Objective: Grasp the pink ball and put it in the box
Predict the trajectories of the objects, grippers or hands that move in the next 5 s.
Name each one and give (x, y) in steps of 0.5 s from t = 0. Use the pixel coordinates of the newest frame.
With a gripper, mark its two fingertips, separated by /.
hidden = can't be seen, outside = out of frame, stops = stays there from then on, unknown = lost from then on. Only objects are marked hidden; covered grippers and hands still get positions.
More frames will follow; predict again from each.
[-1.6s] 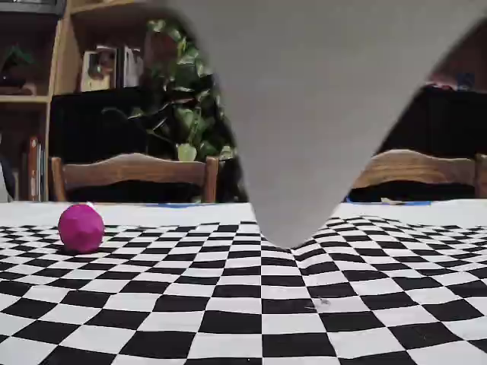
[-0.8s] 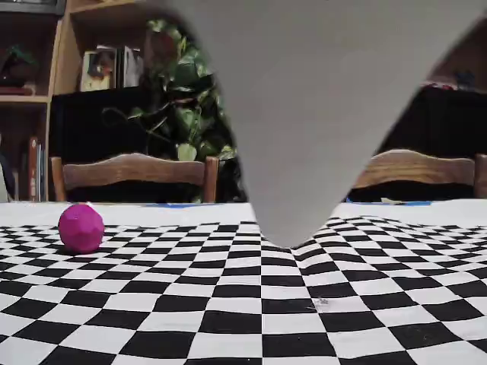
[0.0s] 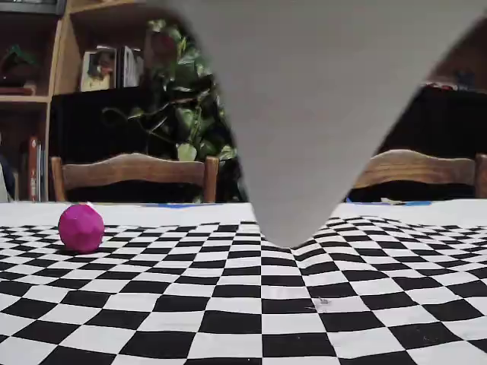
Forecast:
pink faceted ball: (81, 229) (81, 229) (81, 229) (81, 229) (81, 229) (81, 229) (81, 229) (81, 229) (81, 229) (88, 229) (119, 228)
white robot gripper: (282, 236)/(288, 245) (282, 236)/(288, 245) (282, 236)/(288, 245) (282, 236)/(288, 245) (282, 236)/(288, 245) (282, 236)/(288, 245) (230, 129)/(293, 148) (178, 21)/(299, 51) outside outside outside

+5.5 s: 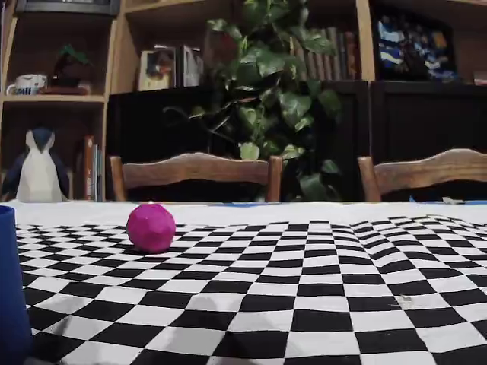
pink faceted ball: (151, 228) (177, 228) (203, 228) (224, 227) (223, 227) (222, 227) (233, 227) (247, 227) stops
white robot gripper: outside outside outside (157, 17)/(300, 3) (157, 19)/(300, 8) (157, 20)/(300, 12) (157, 46)/(301, 39) (157, 78)/(302, 71) (162, 85)/(300, 81) (168, 92)/(297, 92) (175, 110)/(294, 111)

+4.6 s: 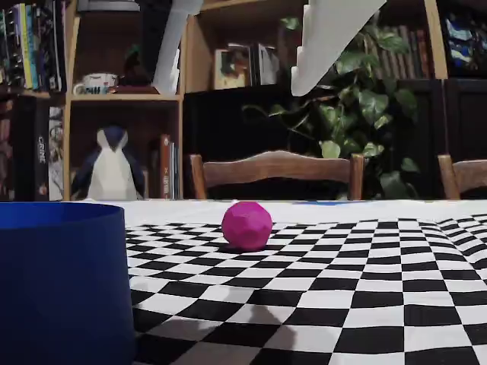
pink faceted ball: (247, 227) (243, 226) (239, 226) (239, 226) (241, 225) (243, 225) (244, 225) (245, 225) (238, 225) (229, 225) (232, 225)
white robot gripper: (169, 94)/(297, 94) (176, 115)/(294, 116) (184, 136)/(291, 138) (189, 152)/(289, 154) (194, 164)/(287, 166) (197, 175)/(286, 176) (199, 185)/(285, 186) (201, 195)/(284, 196) (202, 199)/(283, 201) (203, 202)/(282, 204) (203, 205)/(282, 207)

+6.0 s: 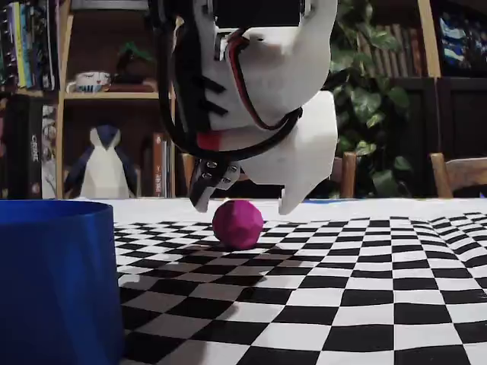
white robot gripper: (202, 211)/(282, 214) (202, 214)/(282, 217) (203, 216)/(282, 219) (203, 217)/(282, 221) (204, 215)/(280, 218) (204, 217)/(280, 220) (205, 220)/(281, 223) (205, 221)/(281, 224) (205, 220)/(281, 223) (205, 222)/(281, 225) (208, 225)/(281, 228)

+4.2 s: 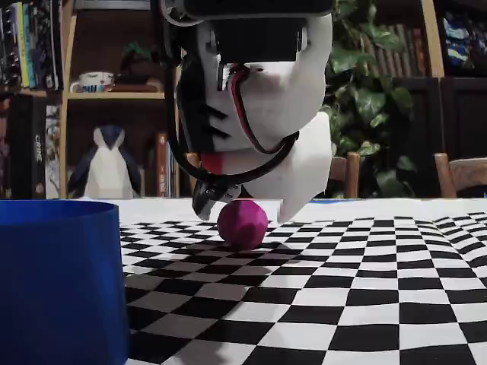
pink faceted ball: (243, 224) (243, 224) (247, 224) (252, 224) (255, 212) (254, 182) (254, 152) (254, 121) (253, 91) (252, 62) (251, 33)
white robot gripper: (205, 219)/(281, 222) (205, 224)/(281, 227) (212, 226)/(281, 228) (220, 227)/(282, 229) (225, 217)/(282, 218) (223, 190)/(282, 192) (221, 160)/(283, 162) (219, 131)/(284, 132) (216, 103)/(286, 104) (213, 76)/(287, 76) (209, 49)/(289, 49)

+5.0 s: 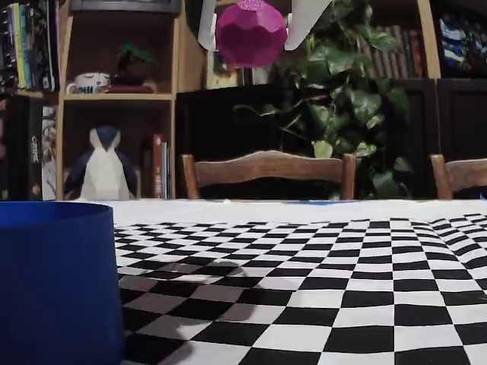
pink faceted ball: (251, 33) (251, 25) (250, 16) (250, 10) (250, 10) (250, 24) (250, 42) (250, 60) (250, 78) (250, 88) (250, 96)
white robot gripper: (209, 49)/(289, 49) (207, 41)/(292, 41) (205, 34)/(295, 33) (204, 29)/(295, 29) (202, 31)/(295, 31) (197, 46)/(299, 47) (194, 64)/(302, 65) (191, 83)/(305, 83) (188, 101)/(308, 102) (187, 112)/(310, 113) (185, 120)/(311, 121)

